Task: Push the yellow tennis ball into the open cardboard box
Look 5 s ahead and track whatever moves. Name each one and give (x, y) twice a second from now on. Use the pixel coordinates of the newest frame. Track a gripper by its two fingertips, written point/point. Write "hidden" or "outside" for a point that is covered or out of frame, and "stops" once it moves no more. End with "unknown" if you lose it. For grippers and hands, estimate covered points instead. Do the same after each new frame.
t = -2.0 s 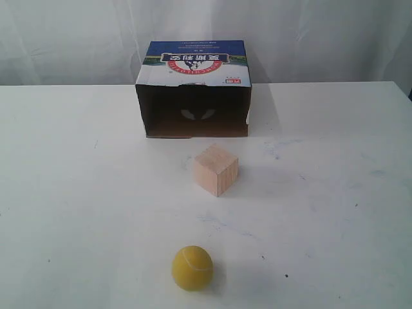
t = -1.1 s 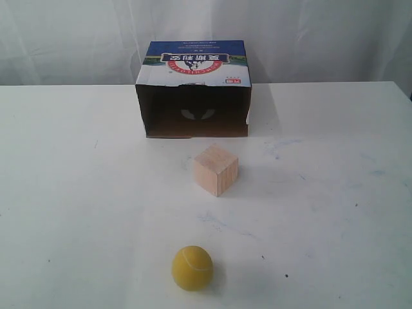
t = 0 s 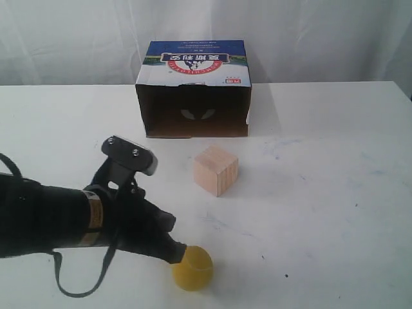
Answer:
yellow tennis ball: (192, 268) (192, 268) (192, 268) (192, 268) (184, 257) (159, 242) (128, 229) (100, 208) (86, 182) (77, 162) (75, 153)
robot's left gripper: (169, 224)/(172, 225) (188, 221)/(190, 222) (200, 255)/(202, 257) (198, 272)/(200, 274) (182, 253)/(184, 255) (138, 223)/(140, 225) (110, 200)/(112, 202) (101, 216)/(103, 218) (76, 156)/(78, 158) (76, 135)/(78, 136) (76, 137)/(77, 138)

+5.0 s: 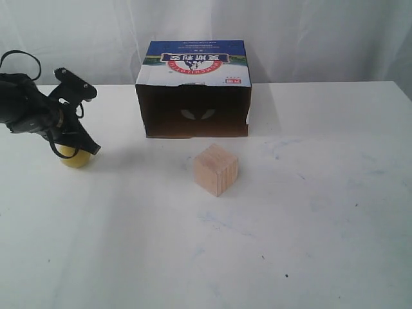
yellow tennis ball: (75, 153) (92, 157) (95, 155) (96, 149) (116, 151) (121, 151) (114, 148) (104, 146) (116, 148) (136, 150) (154, 151)
robot's left gripper: (76, 137)/(77, 138) (108, 141)/(110, 142) (105, 110)/(107, 112) (83, 134)/(84, 135) (124, 134)/(125, 135) (141, 131)/(143, 133) (107, 108)/(109, 109) (97, 130)/(99, 131) (138, 138)/(140, 139) (150, 119)/(152, 120) (134, 143)/(135, 144)

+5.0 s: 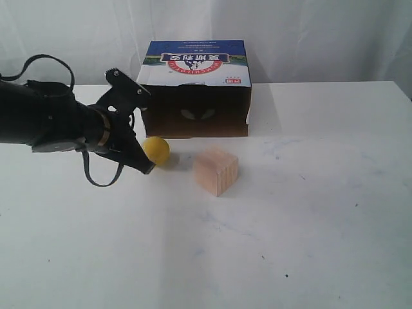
yellow tennis ball: (154, 151) (167, 134) (165, 146) (179, 148) (212, 122) (212, 102) (180, 91) (178, 85) (198, 82) (195, 86) (184, 89)
robot's left gripper: (134, 143)/(135, 144) (164, 95)/(166, 96) (153, 106)/(155, 108) (155, 187)/(156, 188) (146, 89)/(148, 91) (128, 119)/(130, 120) (98, 161)/(101, 162) (89, 187)/(92, 188) (67, 214)/(69, 215) (41, 251)/(43, 253) (15, 273)/(17, 275)

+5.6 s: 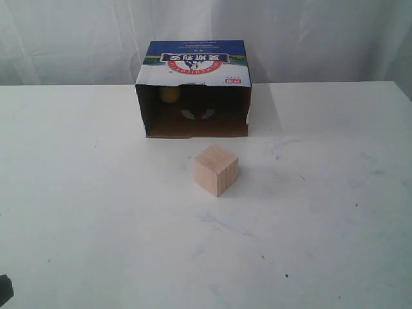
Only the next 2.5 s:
yellow tennis ball: (170, 93) (175, 98) (183, 103) (185, 104) (181, 102) (175, 99)
robot's left gripper: (2, 284)/(4, 285) outside outside outside outside outside

